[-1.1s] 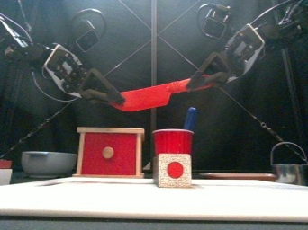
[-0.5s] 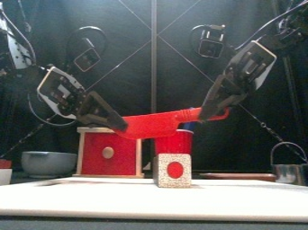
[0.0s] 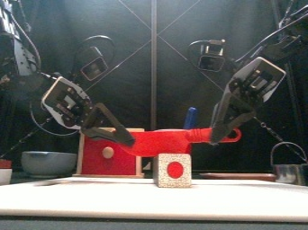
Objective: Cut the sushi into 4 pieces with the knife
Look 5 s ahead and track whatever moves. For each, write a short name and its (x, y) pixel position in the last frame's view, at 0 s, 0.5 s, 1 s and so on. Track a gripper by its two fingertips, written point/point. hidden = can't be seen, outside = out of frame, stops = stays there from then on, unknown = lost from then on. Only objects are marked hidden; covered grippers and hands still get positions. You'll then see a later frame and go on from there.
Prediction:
red plastic knife: (172, 141) (172, 142) (175, 143) (176, 142) (181, 167) (177, 167) (170, 143) (171, 138) (176, 138) (173, 145) (169, 151)
toy sushi roll: (172, 170) (172, 170) (173, 170) (174, 171) (177, 171) (177, 171) (176, 170) (178, 171) (181, 171) (179, 171) (176, 171)
left gripper: (134, 144)/(132, 142) (135, 144)/(133, 142) (137, 143)/(135, 141) (138, 141)/(136, 139) (139, 169)/(137, 166) (138, 168)/(136, 165) (131, 147)/(129, 145) (130, 140)/(128, 137) (133, 130)/(132, 128) (132, 142)/(130, 140) (130, 154)/(128, 152)
right gripper: (212, 144)/(211, 140) (211, 145)/(210, 141) (215, 148)/(214, 145) (218, 149)/(217, 145) (226, 173)/(223, 170) (215, 174)/(214, 170) (213, 146)/(211, 142) (215, 144)/(213, 140) (220, 154)/(218, 150) (215, 156)/(213, 152) (210, 158)/(208, 154)

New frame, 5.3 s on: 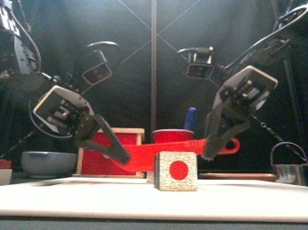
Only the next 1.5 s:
right gripper: (207, 159)/(205, 156) (214, 159)/(212, 155) (222, 159)/(219, 155) (230, 159)/(225, 155)

